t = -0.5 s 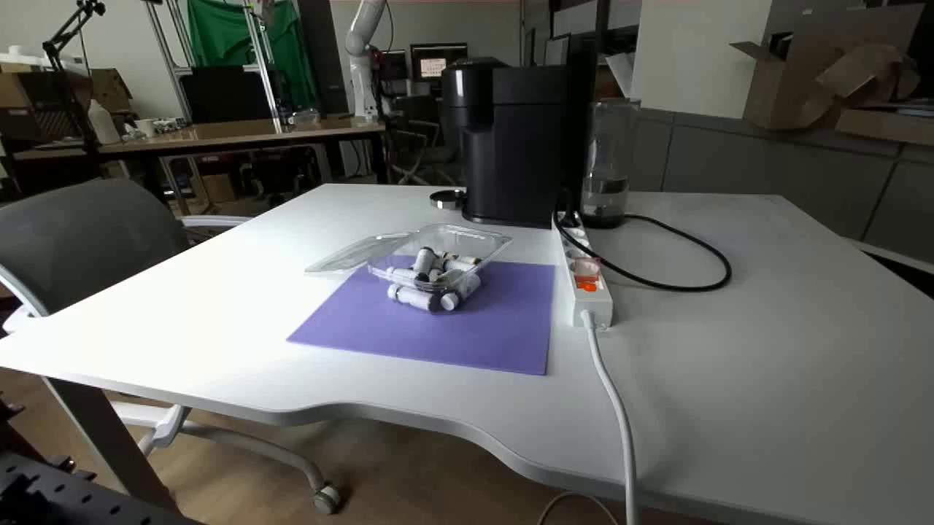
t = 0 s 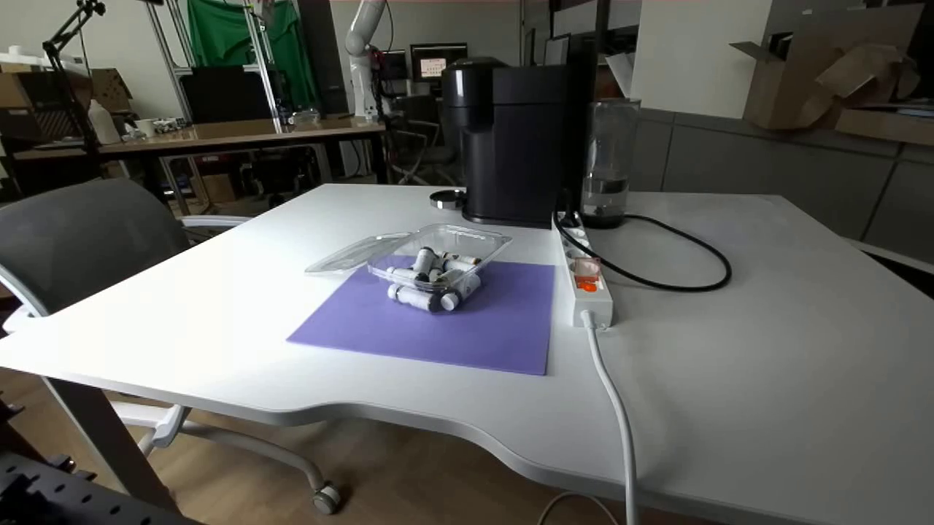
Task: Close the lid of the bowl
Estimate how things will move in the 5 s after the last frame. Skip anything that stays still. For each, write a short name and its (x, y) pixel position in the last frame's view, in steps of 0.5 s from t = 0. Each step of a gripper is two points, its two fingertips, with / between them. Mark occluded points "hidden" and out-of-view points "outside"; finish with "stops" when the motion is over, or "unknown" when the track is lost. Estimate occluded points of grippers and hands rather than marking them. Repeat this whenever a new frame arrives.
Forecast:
gripper: (152, 1)/outside (163, 2)/outside outside/(241, 31) (365, 20)/(312, 64) (360, 42)/(308, 86) (351, 113)/(300, 149) (353, 167)/(305, 199) (360, 157)/(325, 199) (356, 197)/(320, 243) (357, 230)/(321, 277) (357, 235)/(322, 282)

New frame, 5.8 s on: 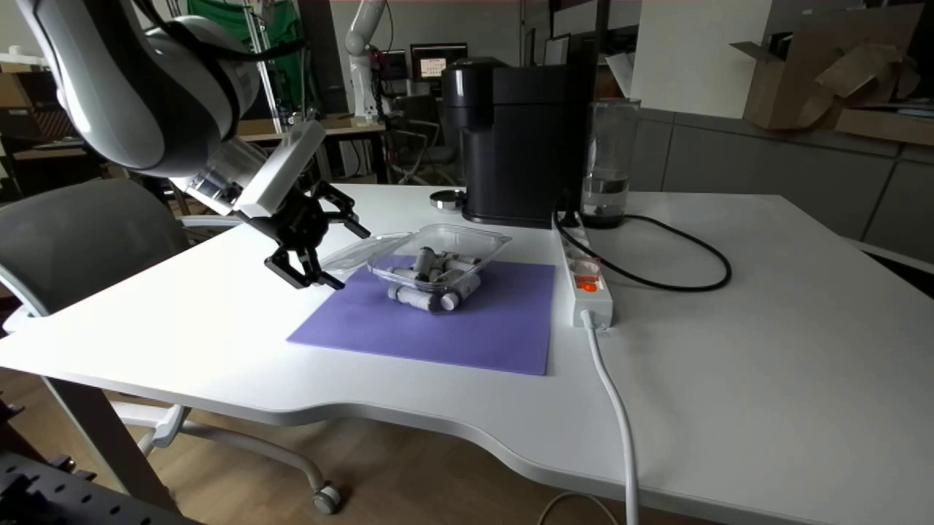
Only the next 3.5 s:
clear plastic hinged lid: (360, 252) (360, 252) (358, 247) (356, 235) (361, 217) (377, 197) (409, 223) (439, 248)
gripper: (363, 239)/(340, 285) (356, 242)/(338, 287) (348, 231)/(336, 274) (340, 212)/(330, 256) (343, 178)/(335, 226) (376, 158)/(363, 209) (401, 129)/(382, 184) (428, 131)/(394, 185)

